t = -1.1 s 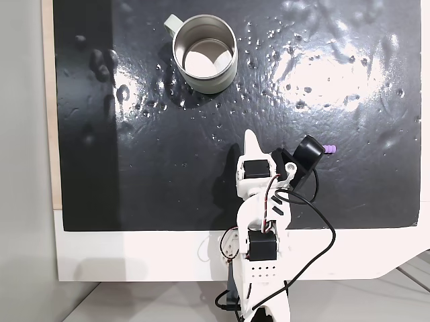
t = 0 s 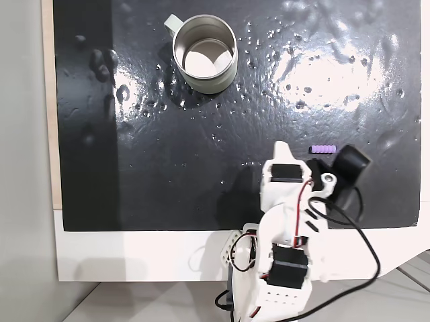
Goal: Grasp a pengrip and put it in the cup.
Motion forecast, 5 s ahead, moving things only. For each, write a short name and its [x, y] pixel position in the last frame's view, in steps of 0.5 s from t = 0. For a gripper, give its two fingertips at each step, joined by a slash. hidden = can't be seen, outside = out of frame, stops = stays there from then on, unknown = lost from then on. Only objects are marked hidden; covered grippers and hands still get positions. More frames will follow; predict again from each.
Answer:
purple ribbed pen grip: [323, 149] [323, 149] [323, 149] [323, 149] [323, 149] [323, 149] [323, 148] [324, 150] [314, 128] [276, 66] hidden
gripper: [284, 145]/[284, 145] [333, 164]/[340, 140] [343, 175]/[350, 141] [341, 166]/[345, 134] [328, 162]/[329, 135] [327, 154]/[327, 140] [326, 152]/[326, 151] [334, 157]/[335, 155] [325, 128]/[325, 127] [266, 63]/[266, 61] [228, 45]/[228, 44]

